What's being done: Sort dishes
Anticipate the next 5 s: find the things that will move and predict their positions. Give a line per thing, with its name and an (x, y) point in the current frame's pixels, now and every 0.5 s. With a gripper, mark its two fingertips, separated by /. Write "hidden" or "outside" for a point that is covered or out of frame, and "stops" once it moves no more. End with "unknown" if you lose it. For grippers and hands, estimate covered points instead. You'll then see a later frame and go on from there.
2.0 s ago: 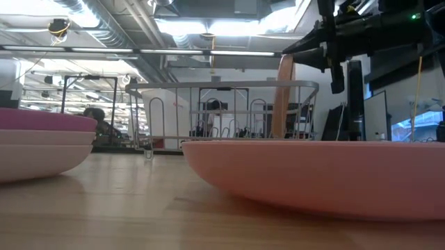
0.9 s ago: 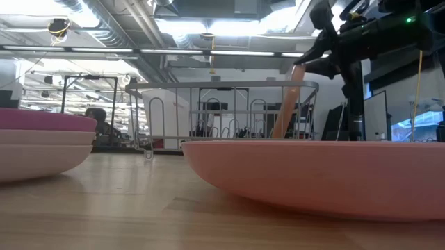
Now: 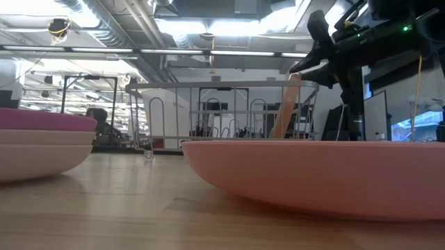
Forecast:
salmon pink plate: (344, 176) (344, 176) (344, 176) (344, 176) (344, 176) (344, 176) (340, 174) (334, 169) (328, 164) (318, 173) (321, 159)
robot's right gripper: (289, 69)/(293, 76) (284, 74)/(290, 85) (293, 68)/(298, 78) (310, 64)/(313, 76) (323, 15)/(320, 33) outside outside outside outside outside outside/(435, 165)

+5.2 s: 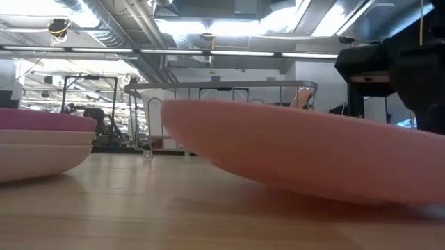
salmon pink plate: (322, 153) (306, 71) (275, 8) hidden hidden hidden (291, 15) (288, 31) (282, 58) (277, 80) (277, 82)
robot's right gripper: outside/(432, 178) outside outside outside outside outside outside outside (282, 26)/(282, 26) (281, 36)/(281, 36) (279, 35)/(279, 35)

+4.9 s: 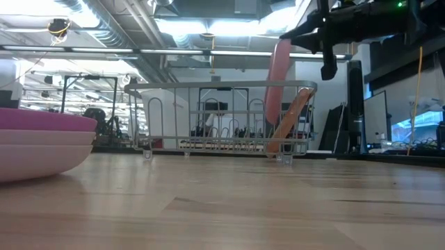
salmon pink plate: (277, 82) (276, 81) (276, 83) (270, 76) (270, 87) (270, 93) (271, 91) (273, 91) (275, 92) (278, 95) (280, 97)
robot's left gripper: outside outside outside outside outside outside outside outside outside outside (261, 53)/(276, 52)
robot's right gripper: (280, 36)/(280, 36) (278, 34)/(278, 34) (278, 37)/(278, 37) (277, 31)/(277, 31) (274, 46)/(274, 46) (273, 49)/(274, 53) (270, 44)/(272, 52) (274, 46)/(277, 57) (274, 55)/(277, 63) (282, 58)/(284, 63) (281, 58)/(284, 63)

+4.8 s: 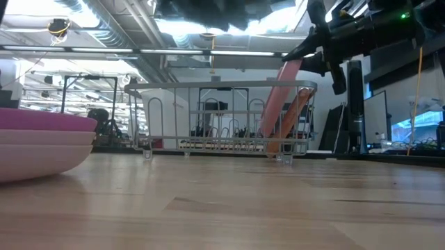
salmon pink plate: (280, 97) (280, 97) (281, 97) (281, 100) (280, 104) (280, 106) (280, 108) (280, 111) (278, 116) (277, 120) (277, 120)
robot's left gripper: (229, 28)/(243, 27) (281, 52)/(296, 49) (289, 58)/(302, 54) (289, 72)/(303, 68) (288, 75)/(301, 73) (281, 83)/(294, 82) (279, 86)/(291, 85) (279, 85)/(291, 85) (275, 84)/(287, 84) (269, 80)/(282, 81) (264, 37)/(276, 36)
robot's right gripper: (282, 58)/(284, 63) (281, 58)/(283, 63) (279, 54)/(284, 67) (279, 58)/(286, 72) (278, 59)/(284, 73) (279, 63)/(284, 76) (280, 67)/(285, 80) (287, 74)/(293, 83) (298, 65)/(303, 72) (298, 51)/(303, 58) (314, 49)/(319, 53)

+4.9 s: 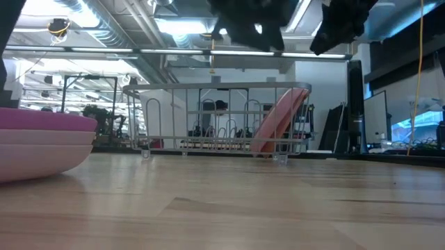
magenta plate: (28, 123) (28, 123) (28, 123) (28, 123) (34, 124) (51, 125) (77, 119) (115, 102) (156, 83) (191, 66) (206, 64)
pale pink plate: (24, 140) (24, 140) (24, 140) (24, 140) (30, 140) (45, 142) (57, 143) (64, 144) (70, 144) stops
pale pink plate: (22, 161) (22, 161) (22, 161) (22, 161) (28, 162) (43, 165) (55, 166) (62, 168) (67, 169) stops
robot's left gripper: (269, 52)/(281, 51) outside (109, 39)/(113, 36) (83, 99)/(78, 102) (85, 134)/(76, 139) (89, 139)/(89, 139) (98, 126)/(97, 126) (130, 88)/(130, 88) (155, 59)/(155, 59) (177, 38)/(177, 38) (184, 41)/(184, 41)
robot's right gripper: (310, 47)/(315, 51) (322, 54)/(325, 57) (318, 53)/(320, 59) (322, 60)/(323, 67) (316, 58)/(318, 66) (316, 58)/(318, 66) (313, 56)/(315, 64) (304, 47)/(306, 57) outside/(285, 14) (268, 11)/(270, 32) outside/(256, 19)

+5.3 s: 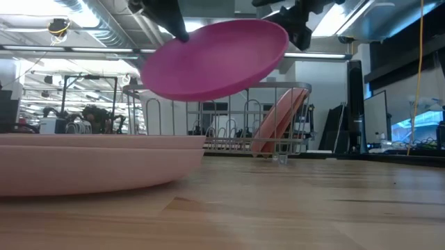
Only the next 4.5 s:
magenta plate: (214, 60) (234, 49) (233, 53) (241, 45) (235, 39) (230, 32) (222, 33) (223, 36) (230, 37) (252, 38)
robot's left gripper: (187, 40)/(187, 40) (198, 33)/(198, 33) (197, 29)/(197, 28) (198, 15)/(200, 13) outside outside outside outside outside (210, 4)/outside
robot's right gripper: (253, 0)/(255, 21) (250, 13)/(252, 33) (252, 31)/(253, 35) (254, 34)/(254, 36) (250, 26)/(250, 28) outside outside stops

